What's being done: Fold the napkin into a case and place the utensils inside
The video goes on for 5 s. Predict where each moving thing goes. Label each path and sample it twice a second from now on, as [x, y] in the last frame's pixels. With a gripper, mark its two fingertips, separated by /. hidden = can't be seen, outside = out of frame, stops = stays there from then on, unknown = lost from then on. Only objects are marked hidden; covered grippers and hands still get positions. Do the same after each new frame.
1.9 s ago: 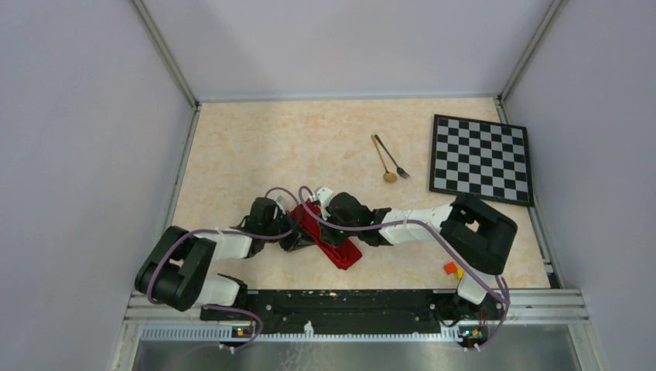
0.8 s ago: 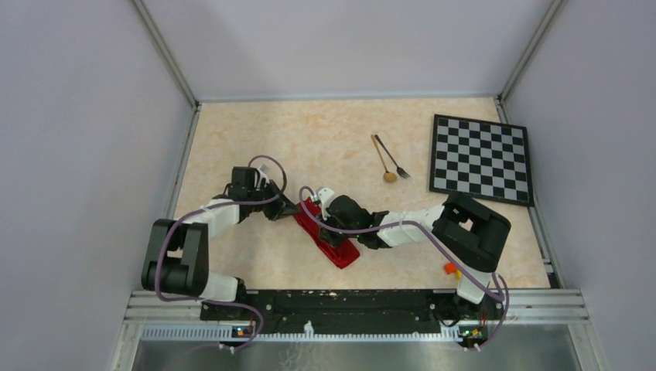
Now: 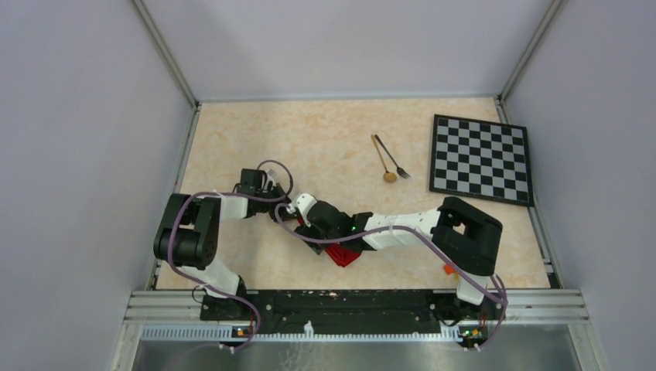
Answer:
red cloth napkin: [326, 233] [324, 229] [309, 239] [299, 248] [316, 238] [320, 236] [319, 236] [319, 235] [315, 233] stops
robot's left gripper: [304, 214]/[304, 214] [301, 211]/[302, 211] [263, 158]/[275, 153] [256, 173]/[270, 168] [266, 180]/[279, 175] [302, 203]/[309, 199] [314, 206]/[315, 205] [306, 192]/[314, 189] [294, 204]/[308, 200] [293, 219]/[306, 214] [299, 223]/[312, 218]
robot's right gripper: [309, 241]/[321, 225] [320, 231]/[320, 231] [304, 239]/[304, 239] [294, 240]/[294, 240] [318, 230]/[320, 232] [325, 218]/[334, 214] [343, 253]/[345, 252] [337, 249]/[344, 245] [333, 256]/[340, 253] [323, 253]/[336, 250] [337, 251]/[346, 247]

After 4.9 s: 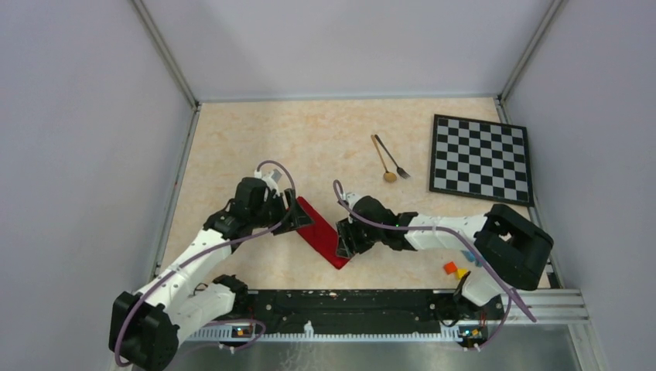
red cloth napkin: [321, 233] [267, 206] [249, 197] [246, 196] [234, 181] [223, 169] [220, 173] [219, 175] [219, 176] hidden [219, 176]
robot's left gripper: [300, 226]/[313, 221] [280, 209]/[297, 204] [244, 197]/[262, 185] [250, 208]/[259, 205] [238, 182]/[243, 182] [226, 181]/[238, 185] [215, 196]/[227, 198] [206, 185]/[215, 183] [207, 208]/[215, 206] [250, 170]/[272, 168] [295, 200]/[311, 201]
robot's right gripper: [337, 252]/[347, 247] [268, 228]/[276, 228] [305, 215]/[316, 216] [327, 212]/[337, 209] [338, 221]/[348, 216] [341, 217]/[351, 212] [342, 219]/[351, 213] [342, 218]/[352, 212] [349, 213]/[360, 209] [384, 166]/[403, 168] [383, 162]/[393, 162]

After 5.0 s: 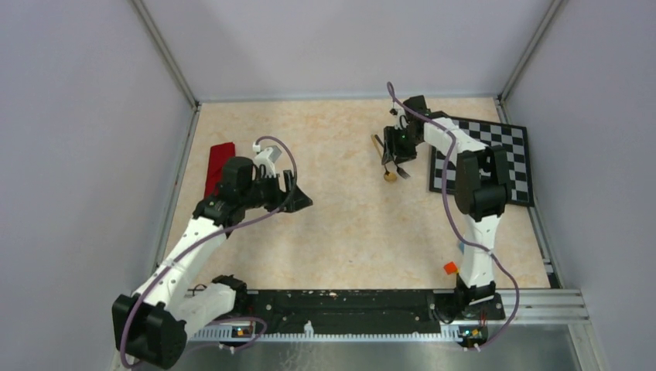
gold spoon: [383, 160] [381, 160] [355, 176] [337, 188] [335, 190] [336, 190] [328, 185] [264, 187] [228, 194] [220, 198] [217, 197]
robot's left gripper: [295, 200]/[311, 201] [298, 205]/[314, 206] [297, 210]/[316, 205] [304, 222]/[317, 207] [326, 229]/[332, 218] [326, 213]/[329, 206] [323, 208]/[323, 208] [231, 198]/[231, 198] [216, 219]/[216, 219] [211, 219]/[211, 219] [209, 221]/[209, 221]
robot's right gripper: [383, 164]/[394, 164] [377, 166]/[384, 165] [362, 175]/[362, 175] [332, 186]/[349, 193] [377, 181]/[391, 187] [380, 187]/[394, 191] [383, 186]/[397, 190] [383, 192]/[397, 195] [378, 194]/[390, 196] [377, 194]/[390, 197] [373, 196]/[389, 198]

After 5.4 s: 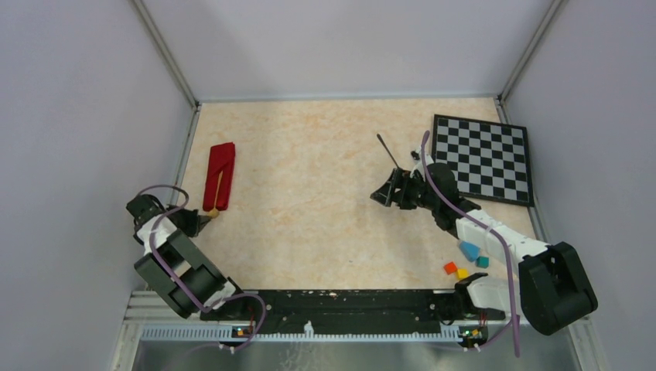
gold spoon: [216, 197] [212, 193] [211, 189] [212, 184] stops
dark metal fork: [393, 157] [393, 157] [393, 157] [393, 157] [393, 157] [393, 157] [393, 157] [393, 157] [392, 157] [386, 162] [357, 187]
robot's left gripper: [209, 217]/[209, 217] [205, 211]/[205, 211] [204, 207]/[204, 207] [204, 203]/[204, 203] [205, 199]/[205, 199] [204, 198]/[204, 198] [198, 204]/[201, 195] [246, 182]/[260, 172] [302, 224]/[316, 223] [313, 224]/[327, 221] [335, 216]/[346, 208]
robot's right gripper: [372, 195]/[389, 196] [373, 195]/[389, 197] [373, 195]/[389, 197] [373, 194]/[390, 196] [373, 194]/[390, 196] [373, 194]/[390, 196] [374, 194]/[391, 196] [379, 165]/[399, 165] [388, 162]/[401, 159] [391, 163]/[391, 163] [358, 190]/[358, 190]

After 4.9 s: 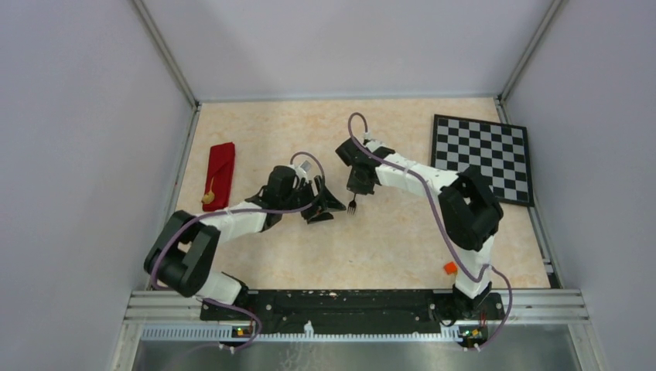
dark metal fork: [356, 189] [363, 183] [362, 183] [332, 177] [255, 172] [221, 192] [223, 195] [223, 195] [223, 192] [220, 187] [218, 183]
robot's left gripper: [334, 216]/[345, 207] [348, 217]/[358, 209] [355, 211]/[358, 209] [344, 208]/[344, 208] [246, 199]/[246, 199] [225, 217]/[225, 217] [229, 220]/[229, 220] [227, 219]/[227, 219] [228, 217]/[228, 217] [223, 209]/[223, 209] [221, 205]/[221, 205]
robot's right gripper: [358, 190]/[358, 190] [365, 186]/[365, 186] [365, 185]/[365, 185] [350, 181]/[370, 188] [350, 188]/[372, 184] [353, 197]/[373, 194] [353, 195]/[373, 191] stops

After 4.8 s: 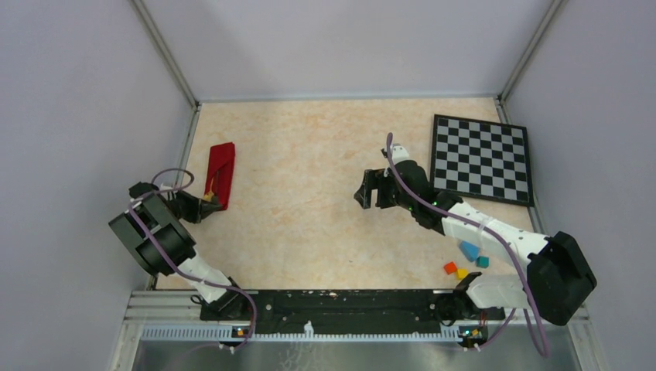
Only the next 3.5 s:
robot's left gripper: [220, 205]/[220, 205] [221, 202]/[221, 202] [222, 200]/[222, 200] [223, 199]/[223, 199] [221, 203]/[223, 196] [215, 206]/[219, 188] [206, 187]/[218, 169] [293, 129]/[314, 141]
robot's right gripper: [356, 194]/[378, 191] [356, 194]/[377, 190] [356, 194]/[377, 190] [356, 194]/[377, 190] [356, 196]/[377, 192] [356, 196]/[377, 192] [358, 196]/[380, 192] [425, 155]/[456, 151]

